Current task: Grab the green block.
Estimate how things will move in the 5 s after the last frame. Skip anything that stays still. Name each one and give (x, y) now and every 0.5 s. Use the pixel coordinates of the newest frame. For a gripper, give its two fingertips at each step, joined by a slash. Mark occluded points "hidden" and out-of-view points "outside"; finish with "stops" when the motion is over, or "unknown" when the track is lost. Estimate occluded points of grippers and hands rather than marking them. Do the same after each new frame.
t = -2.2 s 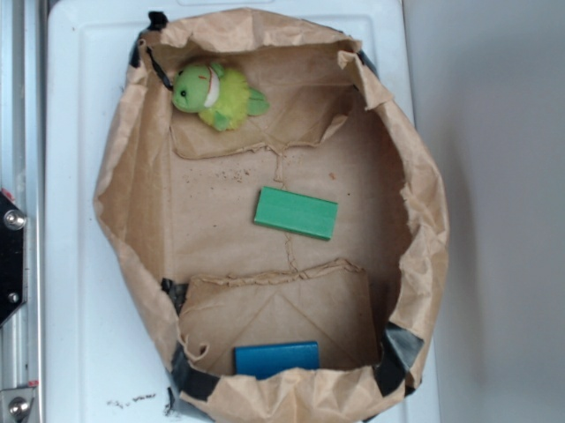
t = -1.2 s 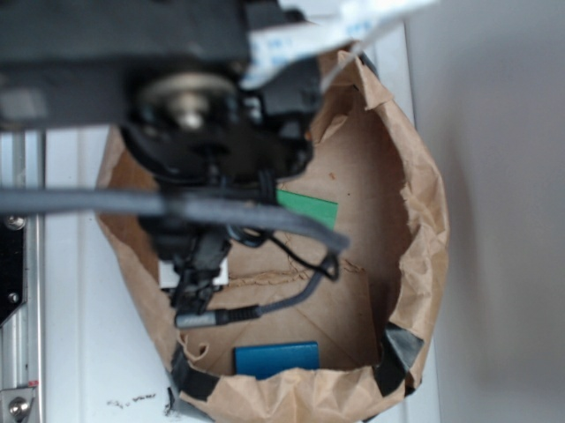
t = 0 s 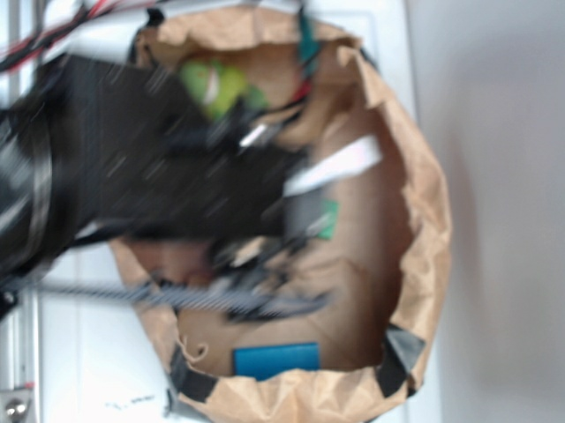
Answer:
robot's right gripper: (312, 173)/(310, 260) (284, 218)/(273, 301) (284, 218)/(273, 301) (298, 179)/(287, 259) (285, 138)/(275, 220) (332, 150)/(321, 235) (360, 153)/(349, 233) (371, 175)/(355, 253) (371, 184)/(354, 259) (376, 184)/(360, 255) (373, 195)/(361, 245)

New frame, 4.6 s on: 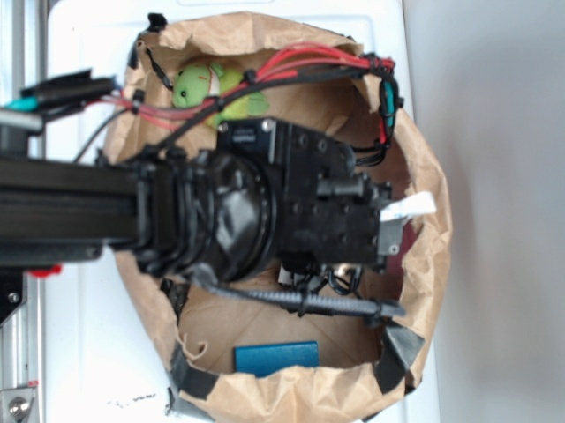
robot's right gripper: (375, 188)/(361, 252) (373, 195)/(361, 245) (365, 194)/(354, 244) (333, 202)/(330, 233) (325, 205)/(324, 231) (327, 184)/(325, 226) (338, 161)/(314, 241) (352, 177)/(316, 252) (357, 186)/(323, 256) (366, 197)/(330, 263) (363, 207)/(337, 258)

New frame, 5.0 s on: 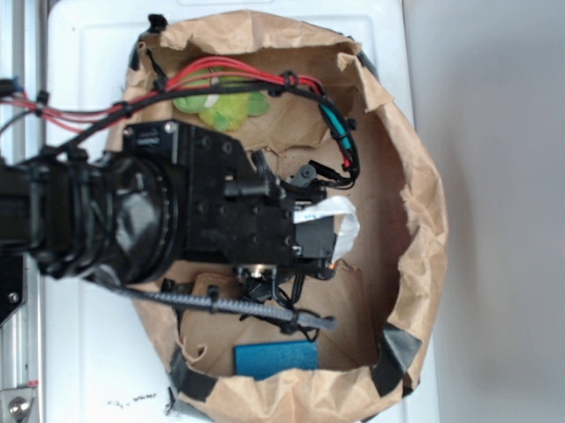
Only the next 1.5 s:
robot's right gripper: (363, 207)/(337, 258) (344, 206)/(322, 257) (321, 181)/(313, 242) (312, 144)/(320, 212)

